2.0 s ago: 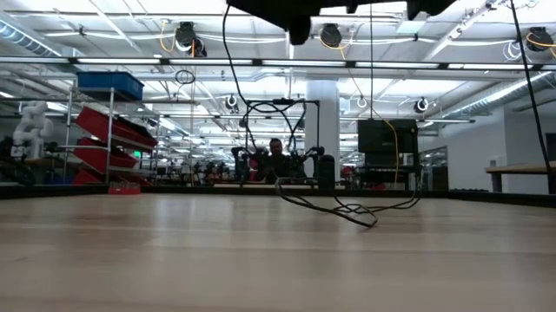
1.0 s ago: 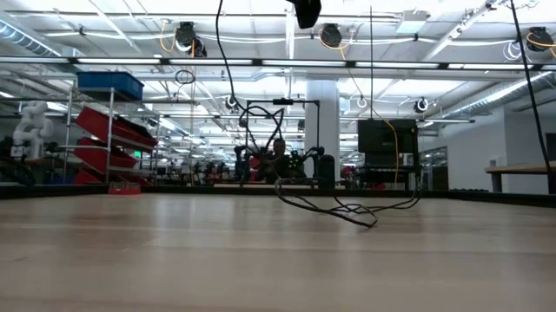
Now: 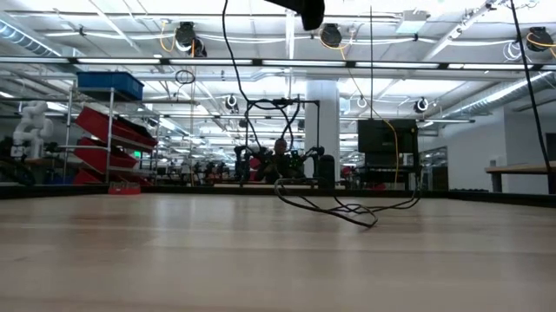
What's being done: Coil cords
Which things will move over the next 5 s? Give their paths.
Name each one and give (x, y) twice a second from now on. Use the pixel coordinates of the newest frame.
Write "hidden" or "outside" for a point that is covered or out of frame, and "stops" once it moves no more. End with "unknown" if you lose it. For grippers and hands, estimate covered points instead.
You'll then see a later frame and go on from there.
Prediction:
black cord: (298, 159) (297, 161) (296, 161) (295, 161) (294, 160) (295, 160) (298, 156) (316, 133) (301, 134) (291, 142) (283, 160)

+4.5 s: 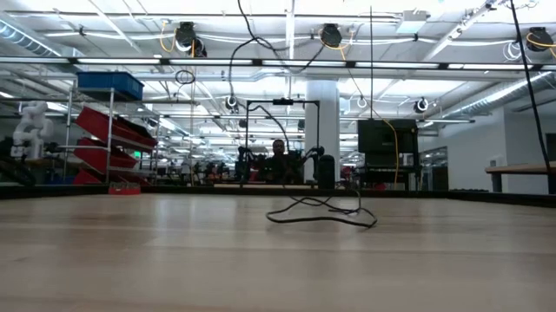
black cord: (291, 142) (283, 160) (279, 171) (272, 170) (267, 171) (267, 172) (268, 171) (270, 168) (288, 153) (295, 142) (271, 155)

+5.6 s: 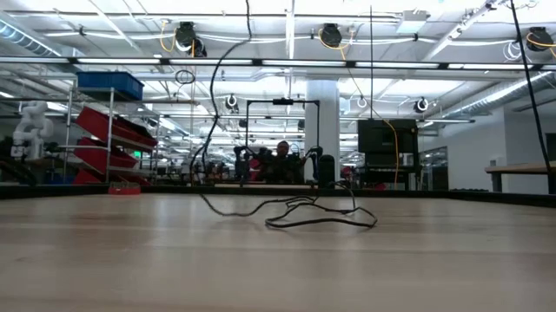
black cord: (257, 167) (275, 163) (272, 165) (270, 168) (277, 172) (276, 177) (275, 178) (262, 174) (247, 170) (231, 166) (261, 160)

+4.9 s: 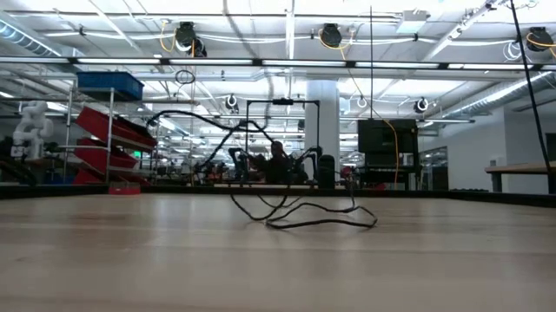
black cord: (257, 160) (275, 159) (249, 166) (263, 167) (277, 168) (296, 173) (308, 177) (309, 177) (309, 177) (311, 176) (315, 174)

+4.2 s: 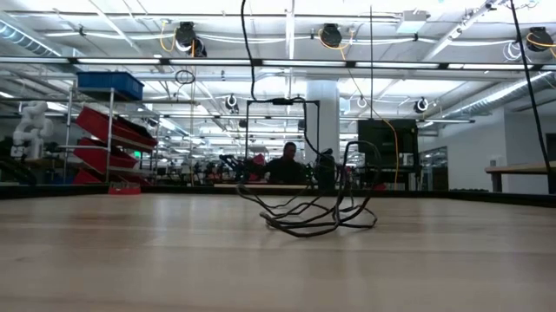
black cord: (309, 177) (313, 175) (316, 173) (316, 171) (301, 168) (291, 168) (295, 167) (312, 161) (328, 162) (320, 164) (300, 168)

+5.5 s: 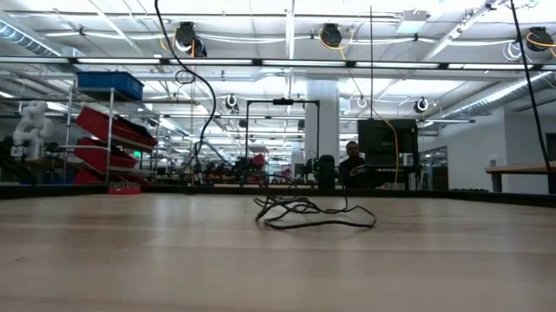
black cord: (253, 172) (252, 172) (254, 172) (255, 172) (279, 158) (266, 159) (243, 168) (240, 171) (240, 170) (250, 163) (284, 135)

